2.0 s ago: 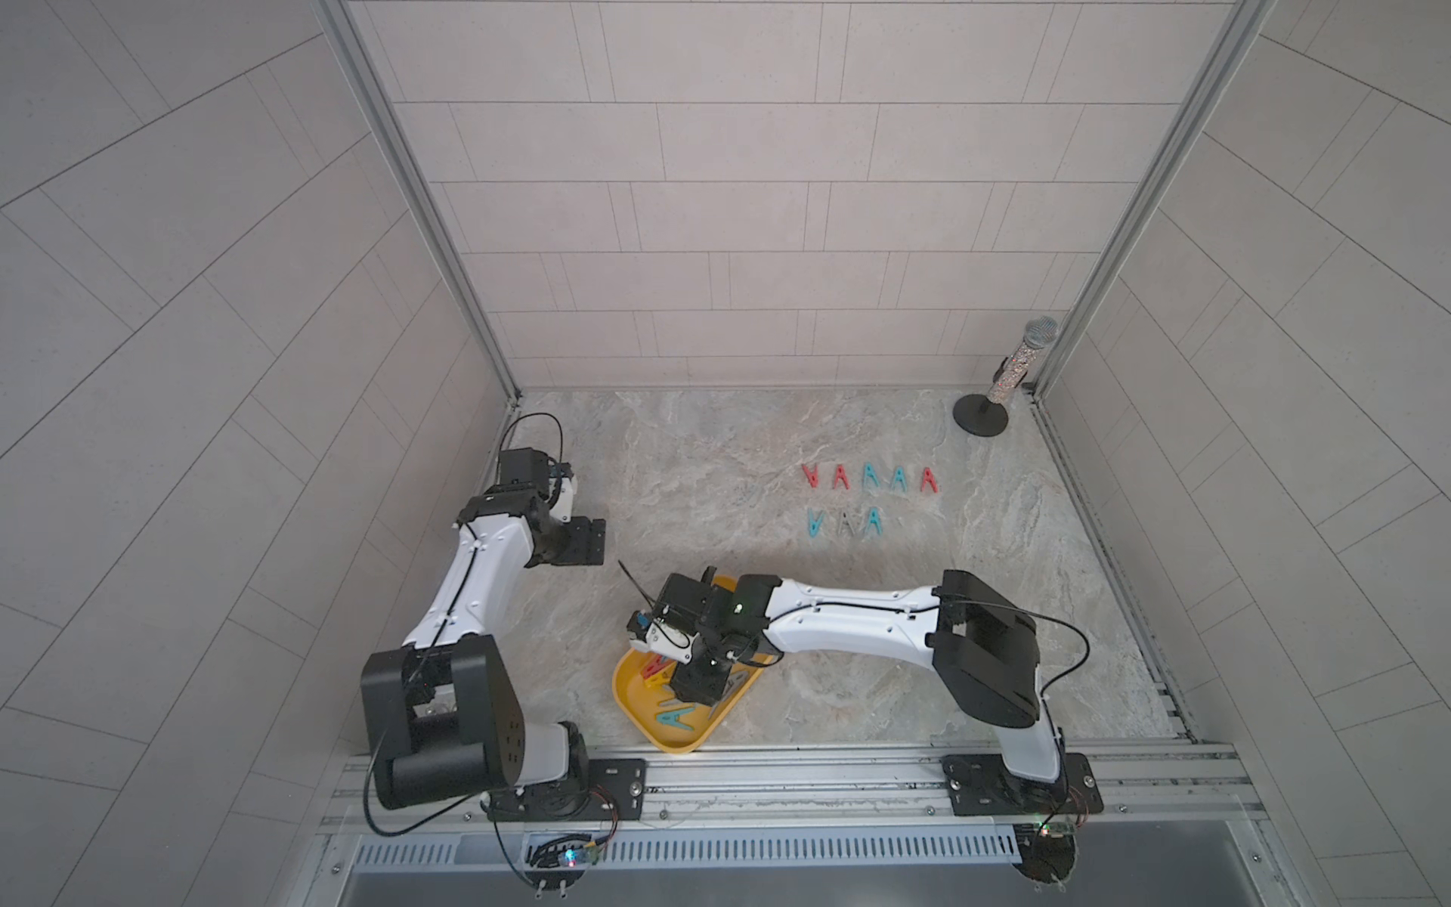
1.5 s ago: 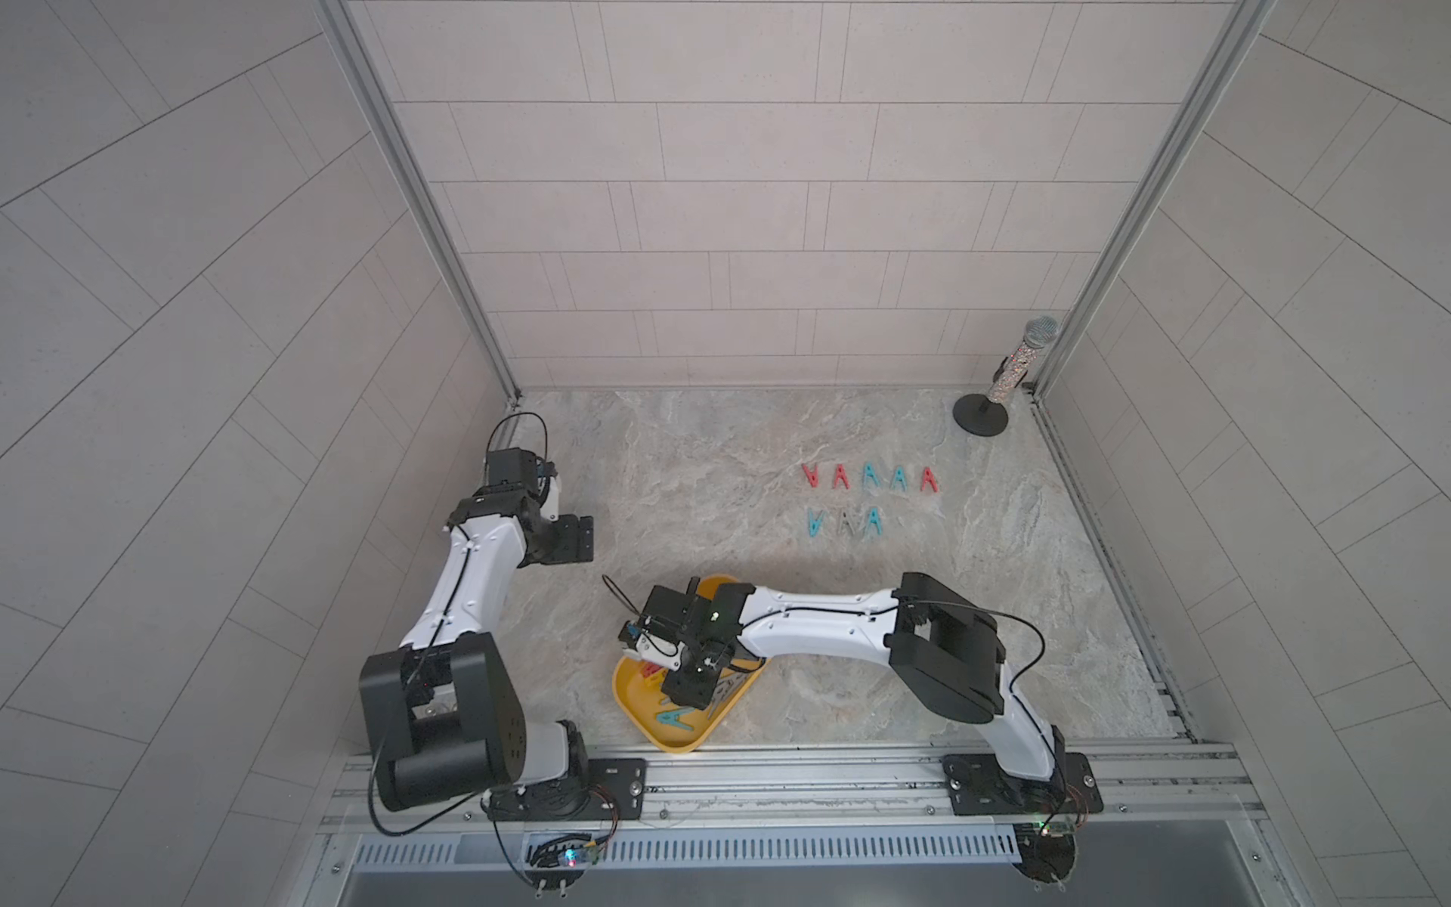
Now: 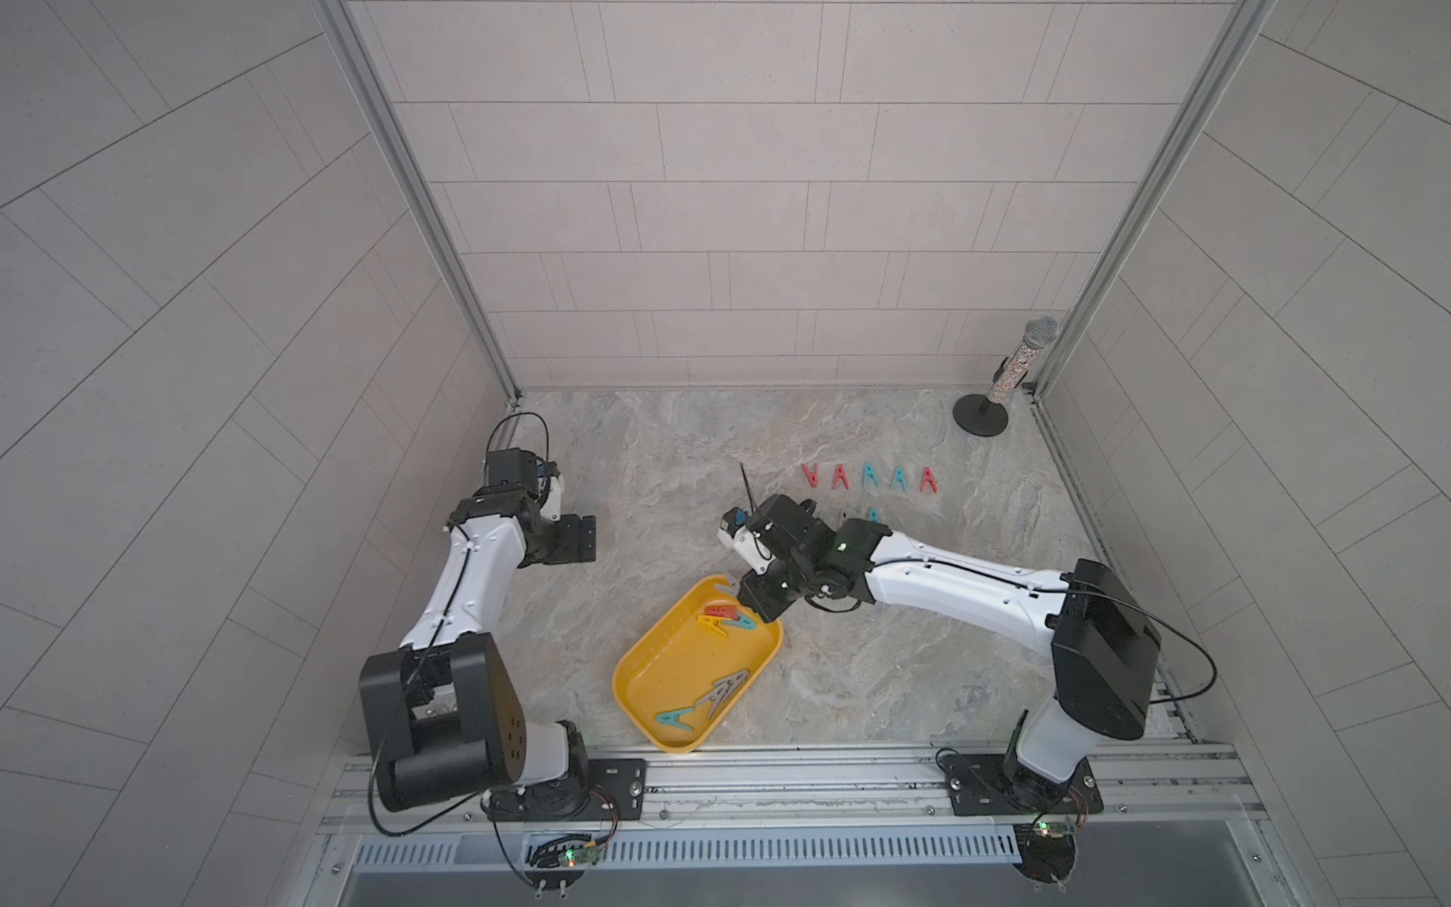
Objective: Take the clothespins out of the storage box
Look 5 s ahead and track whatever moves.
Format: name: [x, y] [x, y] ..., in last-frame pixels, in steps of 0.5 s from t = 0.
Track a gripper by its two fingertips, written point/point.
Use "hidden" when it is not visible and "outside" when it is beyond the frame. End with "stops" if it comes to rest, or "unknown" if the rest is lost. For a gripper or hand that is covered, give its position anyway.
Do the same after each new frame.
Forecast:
right gripper: [746, 601]/[755, 610] [856, 552]/[860, 561] [900, 525]/[902, 532] [896, 519]/[898, 527] [896, 514]/[900, 527] [841, 537]/[853, 555] [750, 590]/[772, 609] [710, 625]/[732, 642] [702, 632]/[721, 648] [699, 634]/[715, 648] [697, 633]/[706, 642]

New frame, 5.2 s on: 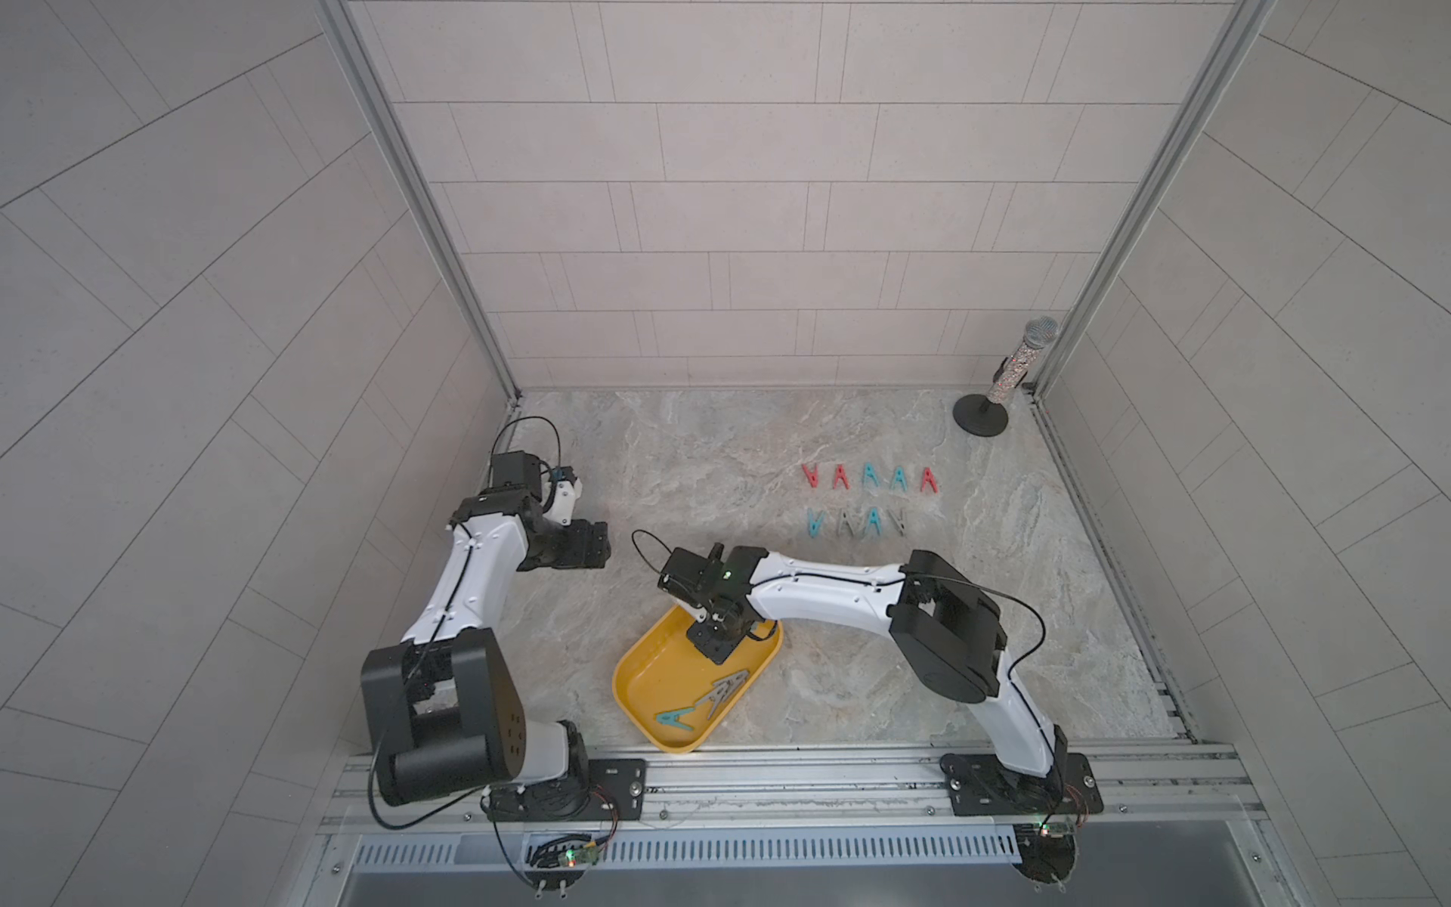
yellow clothespin: hidden [682, 628] [737, 570] hidden hidden hidden hidden [932, 517] hidden [932, 517] [932, 517]
right gripper: [696, 633]/[703, 639] [687, 635]/[694, 642] [742, 580]/[747, 587] [837, 545]/[840, 553] [902, 524]/[905, 534] [909, 520]/[911, 530] [915, 515]/[917, 526] [920, 505]/[924, 521] [872, 505]/[879, 523] [754, 598]/[774, 616] [712, 621]/[735, 638]

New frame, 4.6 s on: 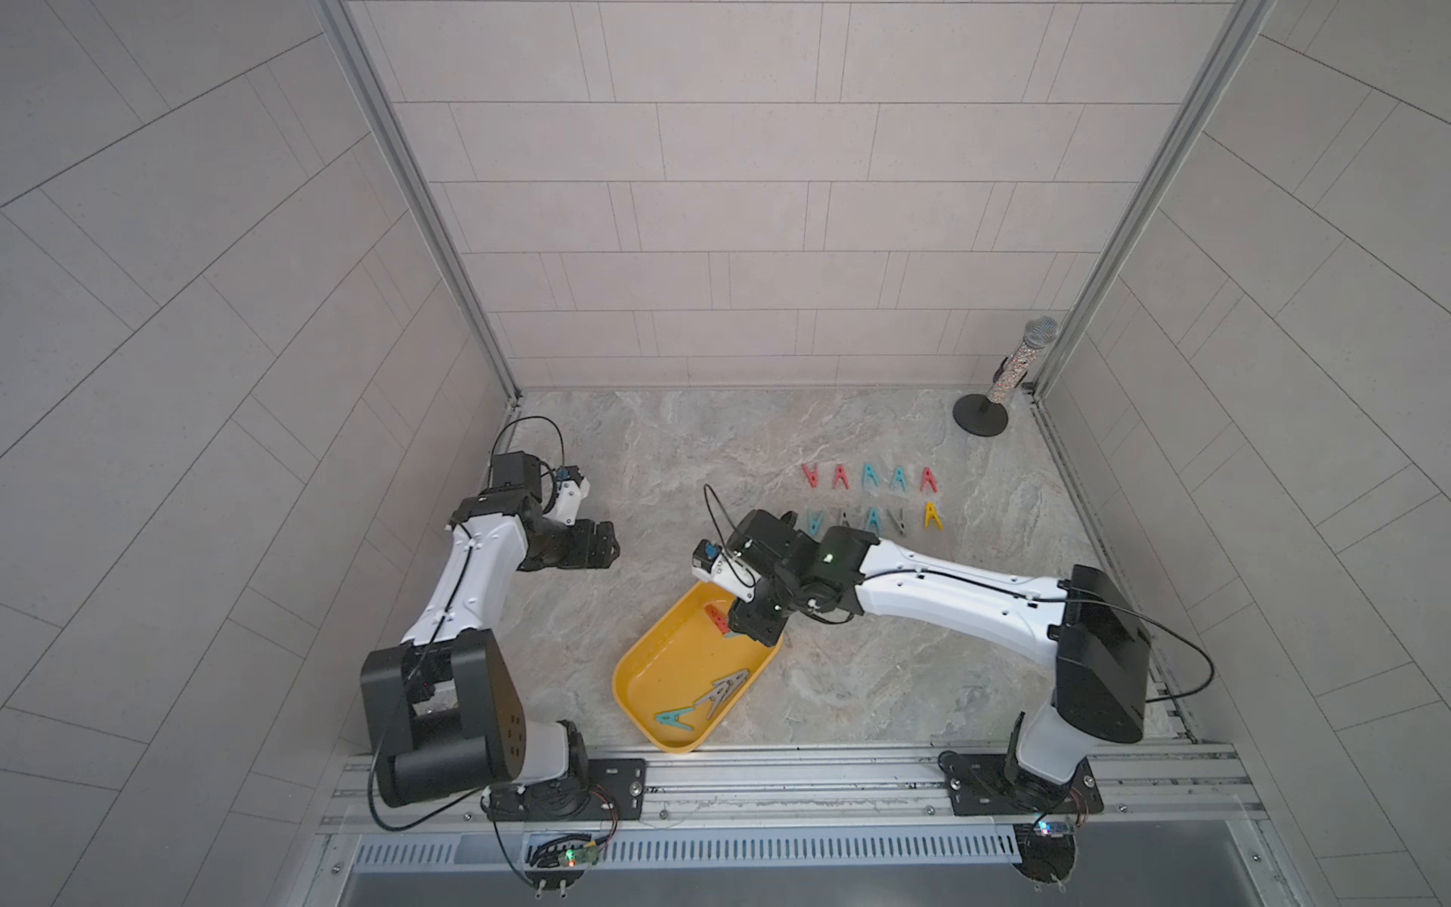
red clothespin: [717, 619] hidden hidden hidden hidden [748, 549] [781, 552] [809, 559] stops
right gripper: [730, 617]/[753, 635] [708, 622]/[731, 638] [699, 624]/[720, 638] [702, 626]/[713, 634] [696, 619]/[703, 626] [727, 578]/[732, 585] [782, 551]/[786, 558] [808, 552]/[812, 559] stops

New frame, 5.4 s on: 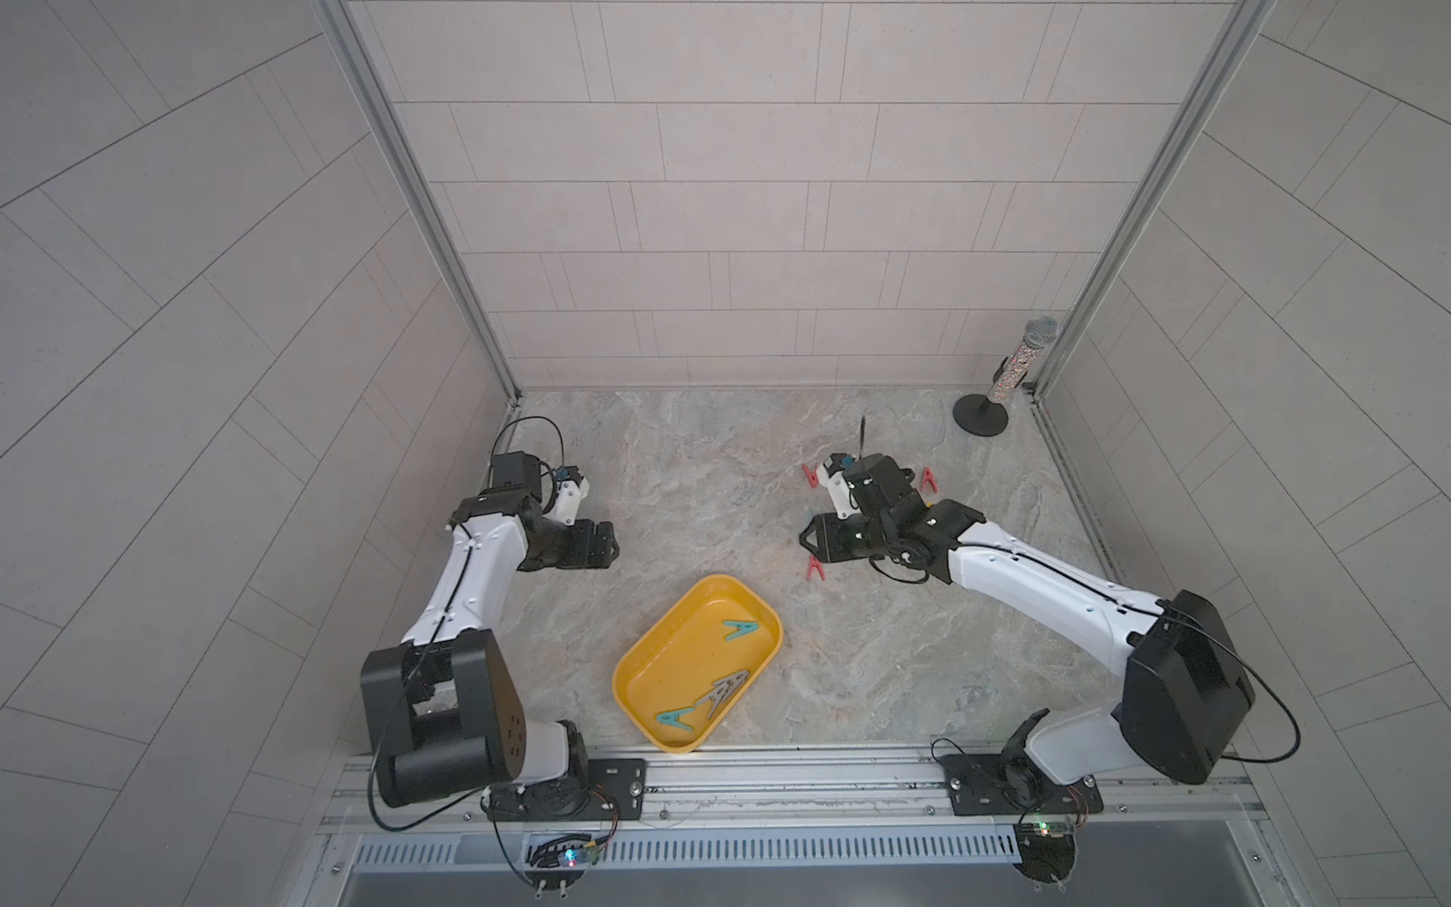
teal clothespin: [741, 628] hidden hidden hidden hidden hidden hidden hidden hidden [846, 569] [846, 569]
right gripper: [800, 535]/[812, 556] [717, 628]/[744, 649] [709, 649]/[736, 662] [712, 653]/[737, 662] [721, 646]/[732, 651] [721, 646]/[728, 651] [724, 629]/[731, 634] [781, 568]/[788, 575] [847, 557]/[853, 561] [840, 561]/[847, 566] [835, 552]/[844, 560]

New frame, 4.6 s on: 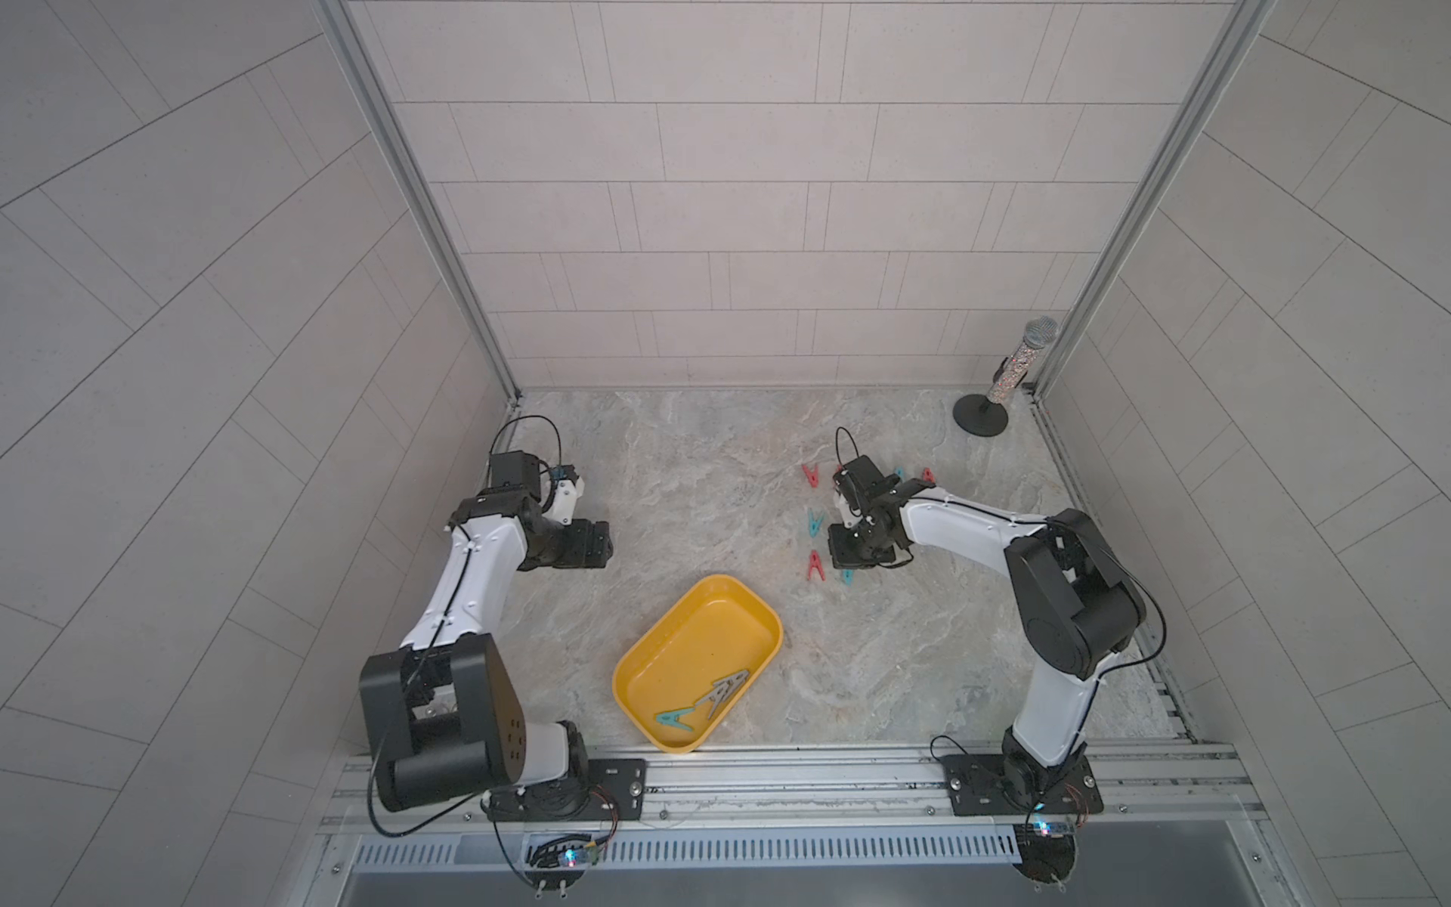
yellow storage box: [698, 662] [698, 662] [698, 662] [698, 662] [698, 662] [698, 662] [692, 657] [692, 655] [707, 649] [707, 633] [703, 624]
teal clothespin: [676, 717] [676, 717] [676, 717] [676, 717] [676, 717] [676, 717] [669, 713] [667, 711] [669, 690] [662, 647] [657, 627]
grey clothespin: [728, 685] [728, 685] [728, 685] [728, 685] [728, 685] [728, 685] [723, 681] [721, 682] [723, 666] [707, 619] [694, 602]
left gripper: [610, 562]/[610, 533] [610, 562]/[610, 533] [610, 562]/[610, 533] [608, 562]/[608, 533] [621, 628]/[644, 608] [653, 642]/[676, 624] [656, 634]/[673, 620] [666, 626]/[677, 618] [690, 621]/[697, 617] [692, 607]/[699, 602] [679, 595]/[696, 586]
right gripper: [839, 562]/[846, 567] [834, 549]/[844, 558] [829, 536]/[842, 550] [787, 560]/[805, 578] [807, 556]/[823, 576] [812, 560]/[828, 580] stops

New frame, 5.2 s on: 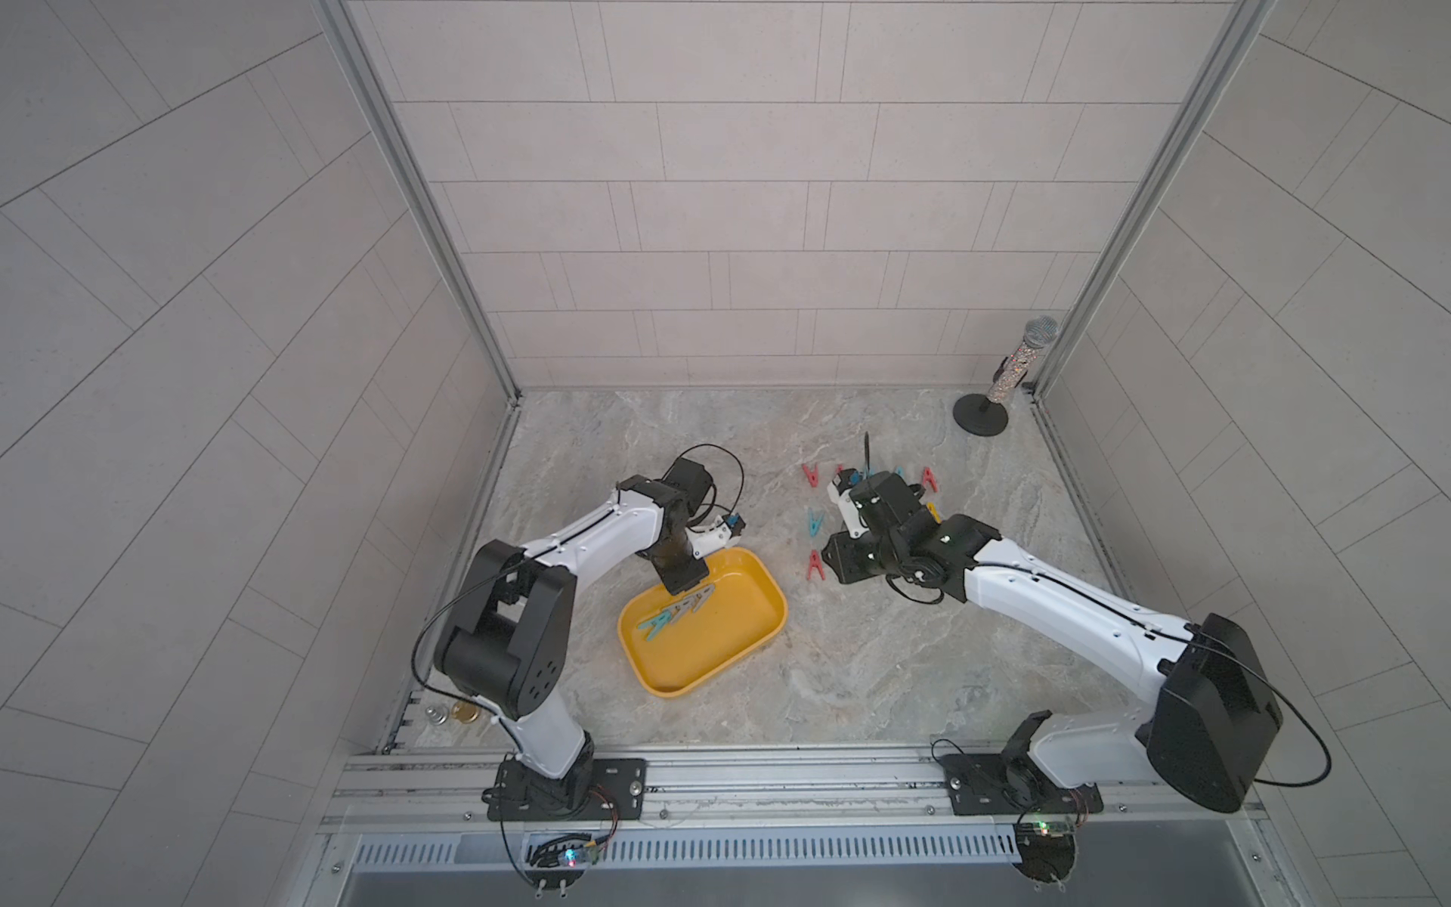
left gripper: [676, 592]/[698, 580] [622, 558]/[639, 537] [589, 542]/[598, 514] [589, 548]/[589, 521] stops
right gripper: [823, 558]/[839, 580] [754, 586]/[778, 610] [708, 611]/[738, 631] [701, 621]/[732, 631] [701, 614]/[730, 621] [699, 612]/[725, 619] [707, 626]/[732, 633] [712, 617]/[737, 626] stops

